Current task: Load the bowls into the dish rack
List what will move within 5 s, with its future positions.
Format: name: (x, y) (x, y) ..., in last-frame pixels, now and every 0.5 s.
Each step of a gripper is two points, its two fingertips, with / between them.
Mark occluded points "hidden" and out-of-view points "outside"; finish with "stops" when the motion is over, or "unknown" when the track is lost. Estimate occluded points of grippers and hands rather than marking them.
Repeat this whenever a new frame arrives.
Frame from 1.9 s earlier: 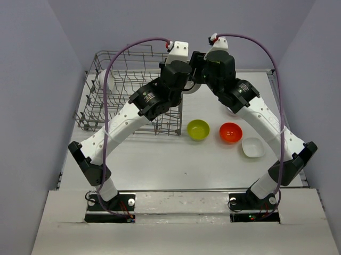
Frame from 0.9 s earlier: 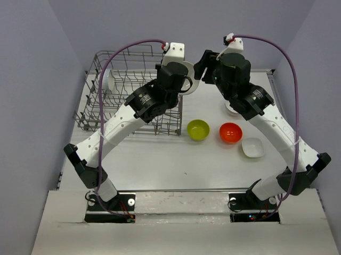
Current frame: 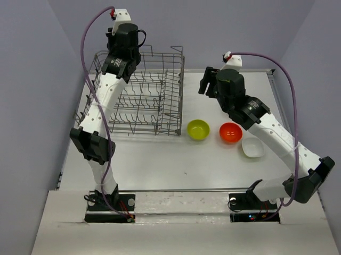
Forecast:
round white bowl: hidden (103, 45) (107, 57) (108, 59) (110, 65) (112, 68) (114, 69) (115, 71) (118, 72) (119, 73) (120, 74)
robot's left gripper: (110, 46)/(110, 46) (96, 43)/(96, 43) (100, 52)/(100, 52) (103, 55)/(103, 55) (107, 60)/(107, 60) (108, 62)/(109, 62) (111, 63)/(111, 63) (113, 64)/(114, 64) (117, 65)/(117, 66) (120, 66)/(120, 67) (122, 68)/(122, 68)
robot's right gripper: (201, 80)/(216, 82) (195, 87)/(208, 88) (192, 88)/(206, 89) (194, 88)/(207, 89) (194, 87)/(207, 88) (194, 89)/(208, 90) (195, 90)/(209, 91) stops

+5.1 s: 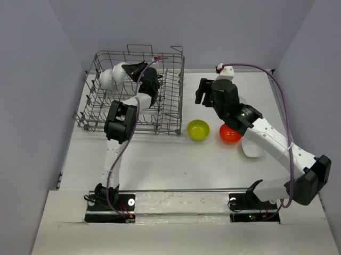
round white bowl: (120, 74) (119, 72) (118, 72) (116, 72) (116, 73) (117, 73) (117, 73) (118, 73) (119, 72) (129, 68) (132, 60)
robot's left gripper: (123, 68)/(123, 68) (121, 66)/(121, 66) (117, 66)/(118, 67) (116, 66)/(116, 66) (114, 66)/(115, 67) (116, 66)/(116, 66) (118, 66)/(118, 66) (119, 66)/(119, 66) (117, 65)/(117, 65) (124, 62)/(124, 62) (128, 56)/(128, 56)
robot's right gripper: (197, 91)/(210, 92) (196, 91)/(210, 92) (196, 92)/(210, 93) (196, 94)/(209, 94) (194, 94)/(208, 94) (192, 97)/(205, 97) (191, 98)/(204, 98) (191, 98)/(204, 98) stops

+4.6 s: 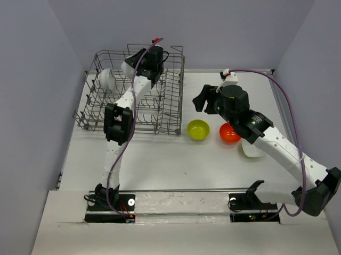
round white bowl: (131, 67) (132, 58) (133, 50) (131, 47) (122, 54) (113, 60) (114, 67) (115, 69) (115, 70) (116, 71) (118, 73)
robot's left gripper: (125, 61)/(126, 61) (127, 54)/(128, 55) (127, 55)/(127, 55) (114, 46)/(114, 46) (113, 51)/(113, 51) (108, 56)/(109, 56) (113, 64)/(113, 64) (113, 64)/(113, 64) (113, 63)/(113, 63) (116, 65)/(116, 65) (118, 66)/(118, 66)
robot's right gripper: (193, 98)/(206, 99) (194, 98)/(207, 98) (195, 97)/(208, 98) (195, 98)/(207, 98) (195, 102)/(207, 102) (196, 106)/(209, 106) (196, 107)/(209, 107) stops

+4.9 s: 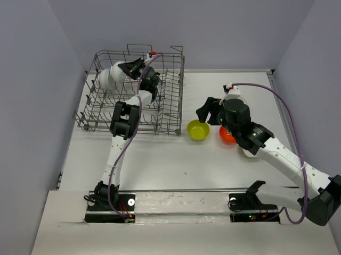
round white bowl: (118, 73) (118, 73) (119, 74) (121, 78) (123, 80) (123, 80) (125, 79) (127, 78) (127, 78) hidden hidden
robot's left gripper: (118, 66)/(118, 66) (118, 66)/(118, 66) (118, 67)/(118, 67) (118, 66)/(120, 71) (117, 66)/(120, 76) (118, 66)/(123, 76) (120, 66)/(128, 76) (122, 68)/(132, 77) (121, 70)/(135, 78) (128, 58)/(144, 63) (130, 64)/(148, 64)
robot's right gripper: (197, 110)/(209, 110) (197, 110)/(209, 110) (196, 110)/(209, 110) (196, 110)/(209, 110) (197, 110)/(209, 110) (196, 110)/(208, 110) (195, 107)/(207, 108) (195, 105)/(207, 106) (194, 106)/(207, 107) (196, 105)/(209, 106) (216, 100)/(229, 105)

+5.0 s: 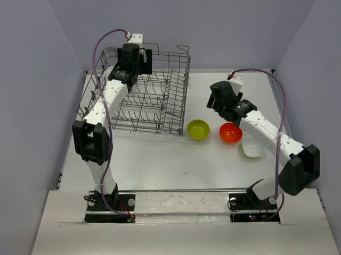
round white bowl: hidden (235, 105) (235, 102) (234, 102) (234, 102) (234, 102) (234, 102) (236, 96) (236, 80) (222, 75) (214, 77)
robot's left gripper: (130, 65)/(148, 65) (137, 63)/(156, 62) (139, 66)/(158, 66) (139, 66)/(159, 67) (140, 67)/(159, 67) (140, 69)/(159, 69) (140, 69)/(159, 69) (140, 70)/(158, 71) (155, 57)/(174, 59) (182, 66)/(198, 69) (197, 67)/(214, 72)
robot's right gripper: (213, 101)/(226, 105) (240, 107)/(250, 114) (239, 111)/(248, 119) (238, 110)/(247, 117) (240, 101)/(248, 109) (242, 102)/(247, 107) (242, 106)/(245, 109) (243, 107)/(243, 107) (250, 81)/(250, 81) (233, 78)/(233, 78) (225, 82)/(225, 82)

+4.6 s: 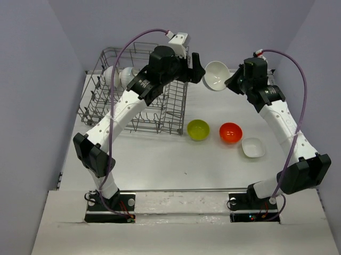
round white bowl: (217, 76) (213, 78) (210, 78) (208, 77) (206, 77) (205, 77) (205, 78) (204, 80) (202, 80) (189, 69) (140, 38)
robot's left gripper: (188, 67)/(204, 71) (199, 68)/(217, 72) (188, 70)/(205, 74) (190, 70)/(200, 72) (191, 71)/(196, 72) (189, 72)/(193, 73) (190, 73)/(191, 73) (189, 74)/(189, 74) (190, 75)/(191, 75) (177, 63)/(178, 63) (115, 32)/(116, 32)
robot's right gripper: (227, 81)/(227, 81) (223, 83)/(223, 83) (221, 82)/(221, 82) (219, 81)/(219, 81) (216, 79)/(216, 79) (216, 80)/(216, 80) (215, 81)/(215, 81) (212, 79)/(215, 80) (213, 76)/(218, 78) (232, 75)/(239, 78) (228, 91)/(234, 93)

